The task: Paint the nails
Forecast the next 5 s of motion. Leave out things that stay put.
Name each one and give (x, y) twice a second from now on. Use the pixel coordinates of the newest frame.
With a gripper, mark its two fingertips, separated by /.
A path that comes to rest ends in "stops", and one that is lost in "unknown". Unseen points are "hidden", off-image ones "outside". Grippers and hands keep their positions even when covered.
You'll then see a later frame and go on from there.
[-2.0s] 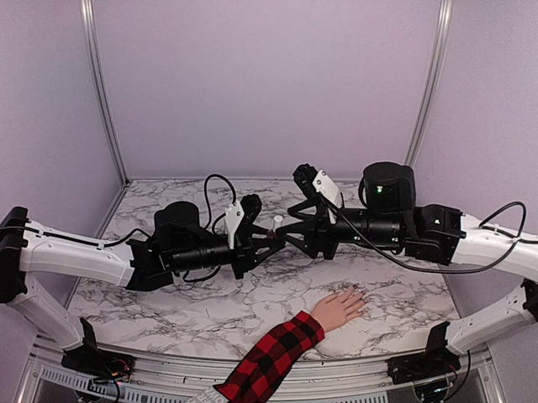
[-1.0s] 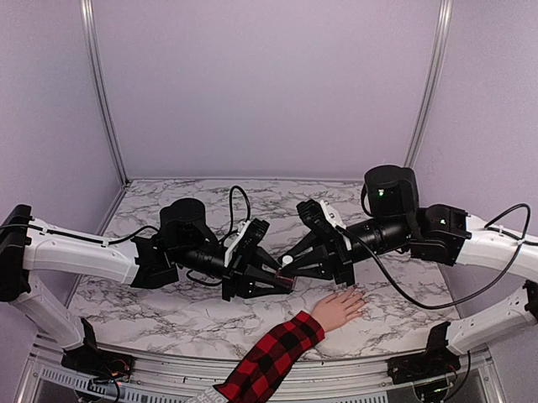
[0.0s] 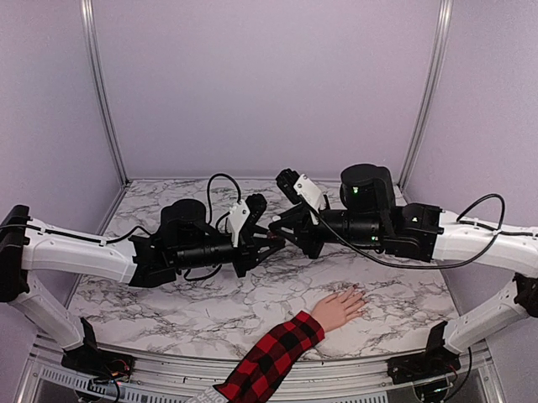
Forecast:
red nail polish bottle: (275, 237) (274, 232) (279, 242) (281, 264) (282, 272) (282, 269) (281, 262) (276, 232) (274, 227) (281, 247) (283, 277)
white nail polish brush cap: (277, 222) (276, 219) (280, 229) (282, 250) (283, 258) (283, 256) (282, 249) (276, 218) (276, 214) (283, 233) (284, 262)
robot's left gripper: (278, 236)/(282, 242) (276, 231)/(281, 237) (285, 244)/(287, 252) (289, 268)/(288, 276) (288, 279)/(286, 287) (289, 279)/(286, 288) (287, 263)/(287, 271) (278, 232)/(282, 238) (276, 230)/(281, 235) (286, 244)/(288, 251) (289, 280)/(287, 288)
robot's right gripper: (271, 228)/(273, 223) (271, 230)/(283, 214) (287, 241)/(304, 204) (290, 273)/(289, 244) (286, 277)/(282, 256) (282, 272)/(280, 264) (280, 256)/(280, 249) (274, 220)/(277, 215) (273, 217)/(277, 213) (280, 233)/(289, 213) (288, 268)/(284, 249)

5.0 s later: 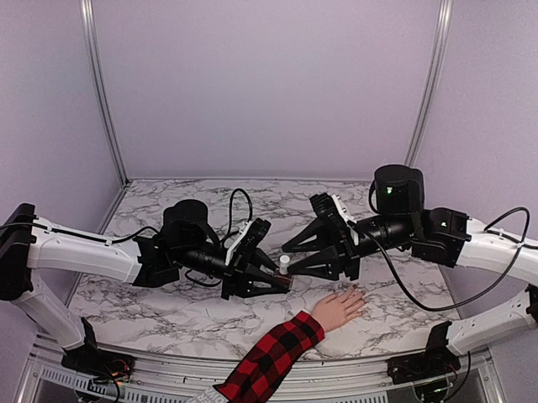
red nail polish bottle: (282, 279) (282, 285) (282, 284) (278, 268) (274, 245) (270, 237) (274, 253) (280, 273) (282, 282) (282, 284) (281, 278)
white nail polish brush cap: (284, 264) (284, 270) (284, 270) (280, 255) (276, 231) (272, 223) (277, 238) (283, 258) (285, 266) (286, 268) (284, 262)
robot's left gripper: (289, 281)/(286, 289) (288, 289)/(285, 296) (288, 287)/(284, 295) (284, 270)/(282, 279) (276, 243)/(279, 251) (269, 236)/(275, 241) (279, 235)/(283, 241) (289, 275)/(287, 283) (291, 284)/(287, 292) stops
robot's right gripper: (289, 269)/(284, 250) (284, 283)/(277, 265) (280, 275)/(278, 268) (275, 259)/(274, 253) (269, 232)/(271, 227) (268, 223)/(271, 219) (276, 231)/(287, 214) (291, 266)/(286, 243) (285, 283)/(280, 268) (286, 285)/(279, 268) (285, 275)/(282, 268)

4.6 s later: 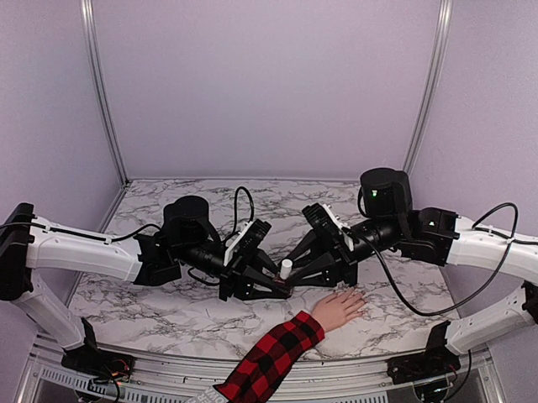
red nail polish bottle: (282, 284) (280, 276) (274, 256) (267, 236) (270, 236) (274, 259) (278, 280) (280, 283) (278, 278) (272, 243) (264, 225)
white nail polish brush cap: (286, 268) (283, 260) (276, 241) (270, 222) (272, 223) (275, 245) (280, 265) (283, 268) (281, 263) (274, 229) (267, 212)
robot's left gripper: (291, 285)/(287, 293) (290, 278)/(287, 286) (280, 254)/(281, 262) (266, 231)/(271, 237) (269, 226)/(273, 232) (279, 266)/(277, 274) (286, 282)/(281, 290) (287, 286)/(283, 294) (286, 278)/(282, 287) (276, 243)/(278, 251) (264, 224)/(269, 230)
robot's right gripper: (286, 283)/(280, 269) (283, 272)/(281, 265) (274, 250)/(273, 244) (265, 225)/(267, 221) (272, 240)/(280, 226) (289, 258)/(287, 235) (286, 275)/(279, 256) (281, 278)/(277, 271) (279, 273)/(276, 267) (270, 238)/(270, 232) (262, 216)/(265, 213)

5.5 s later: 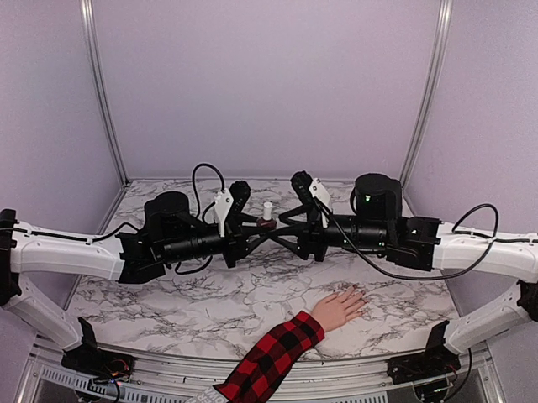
red nail polish bottle: (266, 223) (273, 275) (276, 287) (277, 287) (272, 261) (267, 234) (268, 233) (275, 259) (278, 274) stops
white nail polish brush cap: (267, 210) (277, 262) (280, 273) (279, 274) (274, 248) (268, 220) (270, 219) (277, 245) (280, 260) stops
robot's left gripper: (269, 225)/(273, 232) (280, 277)/(278, 286) (283, 289)/(279, 298) (283, 288)/(279, 296) (277, 259)/(278, 267) (267, 232)/(272, 238) (272, 229)/(277, 234) (286, 257)/(287, 265) (287, 277)/(284, 286) stops
robot's right gripper: (270, 235)/(279, 219) (286, 266)/(281, 243) (281, 283)/(275, 270) (278, 279)/(275, 273) (271, 252)/(271, 246) (263, 223)/(266, 219) (266, 225)/(274, 216) (279, 243)/(283, 219) (282, 277)/(276, 258) (281, 279)/(275, 264) (282, 278)/(274, 259)

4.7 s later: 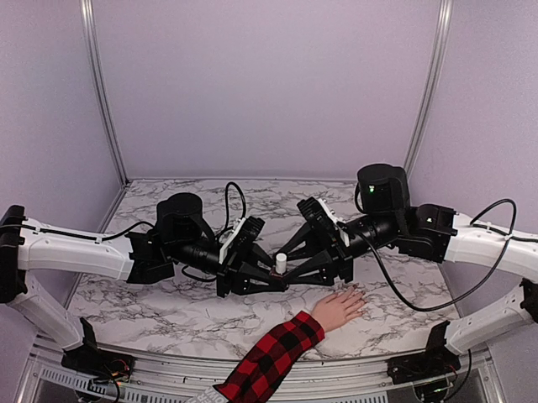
red nail polish bottle: (278, 276) (278, 275) (277, 271) (271, 247) (264, 228) (264, 227) (271, 235) (279, 275) (279, 283) (278, 280) (275, 267)
white nail polish brush cap: (281, 263) (280, 261) (279, 256) (273, 233) (266, 215) (267, 215) (275, 223) (281, 262) (282, 269) (281, 265) (277, 252)
robot's left gripper: (287, 278)/(284, 287) (287, 278)/(284, 287) (284, 271)/(282, 280) (275, 245)/(277, 253) (263, 225)/(268, 231) (262, 226)/(267, 231) (275, 235)/(279, 242) (284, 279)/(281, 288) (287, 286)/(283, 295) (287, 285)/(283, 294) (281, 265)/(280, 274)
robot's right gripper: (282, 281)/(274, 261) (280, 273)/(276, 261) (276, 264)/(274, 258) (269, 238)/(269, 232) (262, 215)/(265, 211) (262, 214)/(266, 211) (272, 228)/(282, 209) (292, 266)/(286, 244) (286, 283)/(278, 266) (282, 278)/(280, 273) (277, 262)/(275, 256)

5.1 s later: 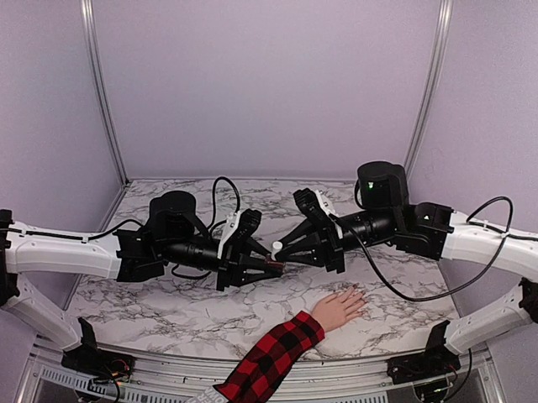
red nail polish bottle: (275, 264) (267, 236) (265, 233) (273, 237) (276, 275) (278, 284) (280, 288) (274, 270) (267, 246) (264, 233) (265, 229)
white nail polish brush cap: (277, 249) (270, 222) (268, 221) (275, 225) (277, 262) (280, 270) (281, 274) (275, 257) (268, 232) (265, 221) (266, 217)
robot's left gripper: (280, 261)/(280, 270) (269, 234)/(272, 240) (265, 233)/(270, 238) (277, 238)/(280, 245) (284, 278)/(281, 287) (287, 289)/(283, 298) (287, 288)/(283, 297) (281, 270)/(280, 279) (272, 245)/(275, 252) (263, 231)/(268, 236) (266, 224)/(271, 230)
robot's right gripper: (276, 258)/(274, 252) (266, 228)/(268, 224) (266, 226)/(269, 223) (276, 239)/(284, 218) (289, 274)/(281, 248) (283, 285)/(275, 269) (280, 283)/(277, 277) (273, 266)/(272, 260) (266, 240)/(267, 236) (262, 222)/(265, 219) (270, 224)/(279, 214)

